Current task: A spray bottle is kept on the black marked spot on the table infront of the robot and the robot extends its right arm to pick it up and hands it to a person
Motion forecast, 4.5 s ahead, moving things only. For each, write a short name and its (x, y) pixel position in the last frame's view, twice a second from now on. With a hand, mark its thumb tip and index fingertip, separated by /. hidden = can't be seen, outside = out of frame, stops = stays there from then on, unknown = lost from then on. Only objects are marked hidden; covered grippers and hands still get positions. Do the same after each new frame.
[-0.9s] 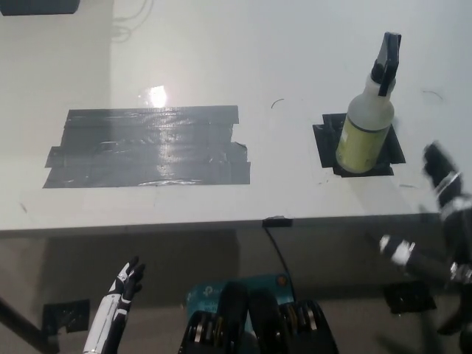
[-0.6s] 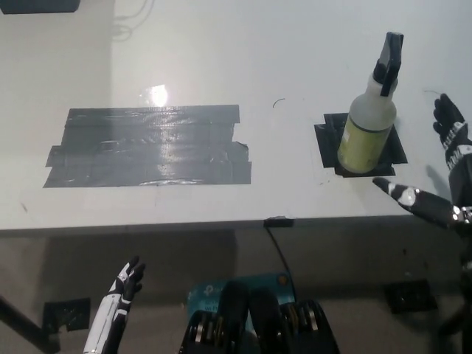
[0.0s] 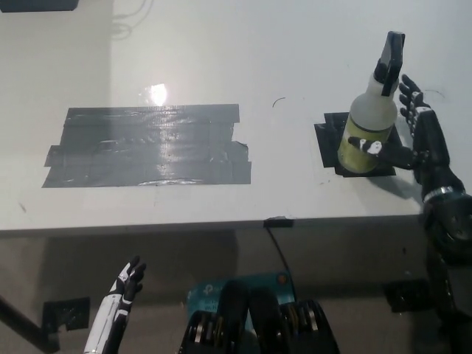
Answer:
spray bottle with green label: (371, 114) (371, 114) (387, 90) (370, 45) (301, 93) (258, 127) (264, 76) (219, 4) hidden hidden
left robot hand: (138, 257)/(145, 265) (138, 254)/(145, 261) (139, 251)/(146, 259) (139, 248)/(146, 256) (140, 247)/(147, 255) (144, 246)/(150, 254) (146, 247)/(152, 255) stops
right robot hand: (349, 139)/(404, 75) (341, 151)/(374, 103) (350, 113)/(381, 89) (331, 65)/(364, 47) (272, 118)/(296, 95) (236, 156)/(254, 129) (251, 129)/(271, 94) (253, 153)/(271, 96) (296, 192)/(320, 112) (322, 216)/(349, 122)
human hand: outside outside outside outside outside (216, 40)/(258, 54) (257, 7)/(284, 27) outside outside outside

